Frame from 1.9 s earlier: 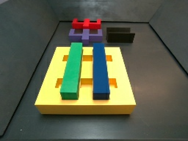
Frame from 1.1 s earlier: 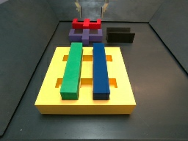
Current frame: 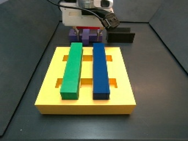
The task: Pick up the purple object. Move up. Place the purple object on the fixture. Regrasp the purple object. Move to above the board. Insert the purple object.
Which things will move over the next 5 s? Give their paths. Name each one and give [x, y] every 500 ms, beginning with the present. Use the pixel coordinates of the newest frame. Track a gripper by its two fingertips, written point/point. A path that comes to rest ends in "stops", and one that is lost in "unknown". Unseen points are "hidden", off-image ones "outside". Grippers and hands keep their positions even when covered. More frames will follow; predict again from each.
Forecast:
purple three-pronged block: [85, 36] [85, 36] [86, 36] [86, 35] [86, 34] [85, 35] [85, 27] [88, 25] [97, 23] [106, 20] [112, 22]
robot gripper: [78, 41]/[98, 41] [78, 41]/[97, 42] [81, 42]/[93, 42] [82, 42]/[90, 42] [81, 41]/[90, 41] [81, 41]/[90, 41] [80, 33]/[89, 34] [84, 32]/[93, 32] [92, 28]/[102, 28] [101, 22]/[111, 22] [108, 24]/[118, 24]

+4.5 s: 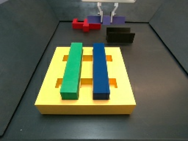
purple three-pronged block: [106, 20] [112, 22] [118, 25] [125, 27] [122, 28] [121, 30] stops
robot gripper: [101, 22]/[111, 22] [108, 24]/[118, 24] [115, 25]/[124, 25] [122, 26]/[131, 26] [119, 28]/[129, 28] [116, 25]/[134, 25] [116, 23]/[137, 23] [117, 22]/[139, 22] [118, 23]/[139, 22] [116, 20]/[137, 20] [114, 23]/[135, 22]

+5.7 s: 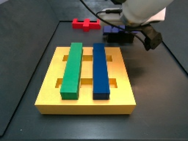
purple three-pronged block: [121, 30] [121, 30] [121, 29] [121, 29] [122, 25] [124, 21] hidden hidden hidden hidden [89, 12]
robot gripper: [112, 28]/[132, 28] [112, 30]/[132, 30] [115, 29]/[130, 29] [117, 29]/[128, 29] [119, 25]/[128, 25] [121, 20]/[130, 20] outside outside outside outside outside

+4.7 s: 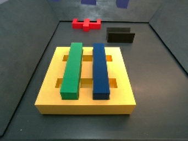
purple three-pronged block: hidden [89, 12] [88, 29] [87, 45] [87, 62] [86, 65] [86, 68] [87, 70] [88, 68] [87, 68] [87, 69]
robot gripper: outside outside outside outside [78, 53]/[97, 53] [78, 57]/[97, 57] [78, 61]/[96, 61] [78, 63]/[96, 63] [79, 62]/[98, 62] [79, 60]/[98, 61] [80, 62]/[98, 63]

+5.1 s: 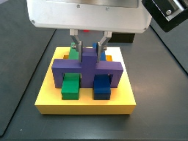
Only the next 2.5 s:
robot gripper: [80, 62]/[98, 63] [78, 64]/[96, 64] [78, 64]/[96, 64] [78, 64]/[97, 64] [78, 64]/[96, 64] [77, 66]/[96, 67]

